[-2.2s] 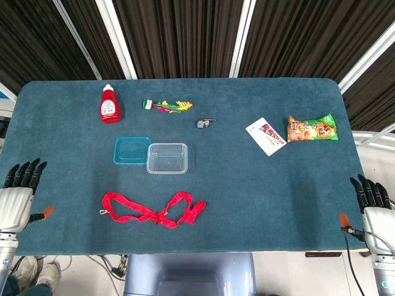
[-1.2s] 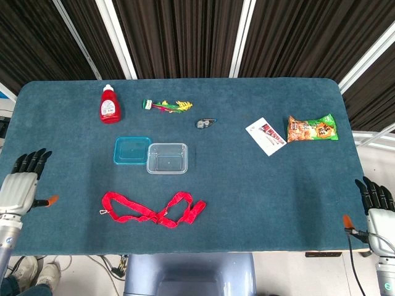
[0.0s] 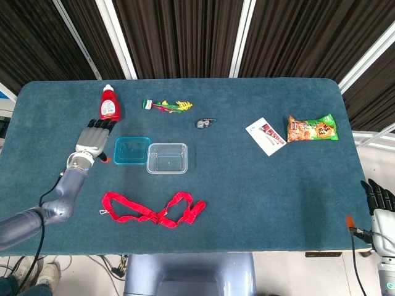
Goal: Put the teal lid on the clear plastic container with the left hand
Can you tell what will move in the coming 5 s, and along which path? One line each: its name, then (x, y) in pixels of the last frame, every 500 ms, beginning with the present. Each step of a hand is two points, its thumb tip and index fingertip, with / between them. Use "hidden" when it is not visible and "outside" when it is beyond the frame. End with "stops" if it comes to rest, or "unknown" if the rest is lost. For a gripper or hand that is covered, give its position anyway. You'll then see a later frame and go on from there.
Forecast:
teal lid: (132, 150) (132, 150) (132, 150) (132, 150) (132, 150) (132, 150) (133, 150) (134, 150) (132, 149) (128, 146) (127, 143)
left robot hand: (110, 160)/(115, 121) (123, 164)/(131, 128) (127, 167)/(137, 132) (130, 168)/(141, 133) (131, 167)/(142, 131) (131, 166)/(142, 131) (132, 166)/(142, 131) (132, 166)/(143, 131) (131, 165)/(140, 130) (127, 163)/(136, 127) (125, 161)/(135, 123)

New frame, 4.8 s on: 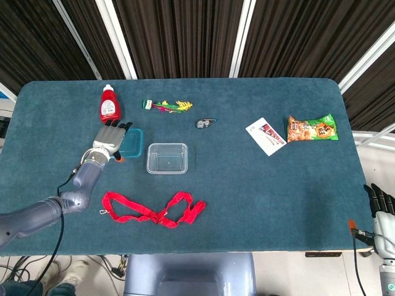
teal lid: (124, 143) (131, 143) (152, 149) (161, 154) (165, 155) (167, 156) stops
left robot hand: (122, 160)/(131, 123) (130, 162)/(140, 121) (147, 168)/(160, 126) (157, 171)/(170, 131) (162, 171)/(174, 132) (164, 173)/(176, 134) (165, 175)/(177, 137) stops

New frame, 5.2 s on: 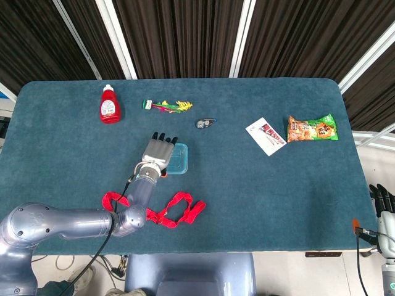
left robot hand: (165, 176)/(177, 138) (167, 177)/(177, 138) (166, 177)/(177, 139) (165, 178)/(177, 140) (160, 175)/(175, 136) (163, 156)/(174, 133) (169, 150)/(176, 137) (173, 151)/(180, 139) (177, 152)/(184, 140) (180, 155)/(187, 141) (181, 156)/(189, 142)

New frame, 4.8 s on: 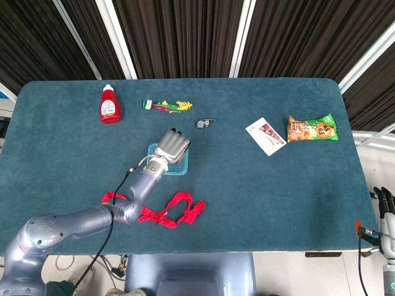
left robot hand: (181, 156)/(189, 142) (181, 156)/(189, 142) (181, 156)/(189, 143) (181, 155)/(188, 142) (181, 153)/(188, 140) (177, 163)/(186, 152) (181, 166)/(189, 155) (180, 167)/(189, 156) (180, 171)/(189, 160) stops

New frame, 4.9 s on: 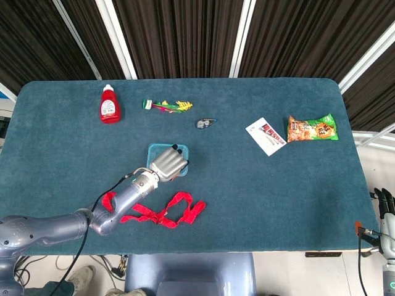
left robot hand: (179, 173)/(188, 162) (179, 175)/(189, 164) (180, 177)/(191, 166) (180, 177)/(191, 168) (180, 178)/(191, 168) (180, 178)/(192, 169) (181, 179)/(192, 169) (179, 177)/(191, 168) (171, 164)/(181, 150) (104, 174)/(108, 142) (71, 205)/(67, 167)
right robot hand: (357, 222)/(375, 189) (358, 222)/(376, 189) (358, 222)/(376, 189) (359, 222)/(377, 189) (359, 221)/(377, 189) (359, 222)/(378, 189) (359, 223)/(378, 190) (359, 222)/(377, 189) (359, 222)/(377, 188) (354, 219)/(367, 184) (345, 218)/(353, 181)

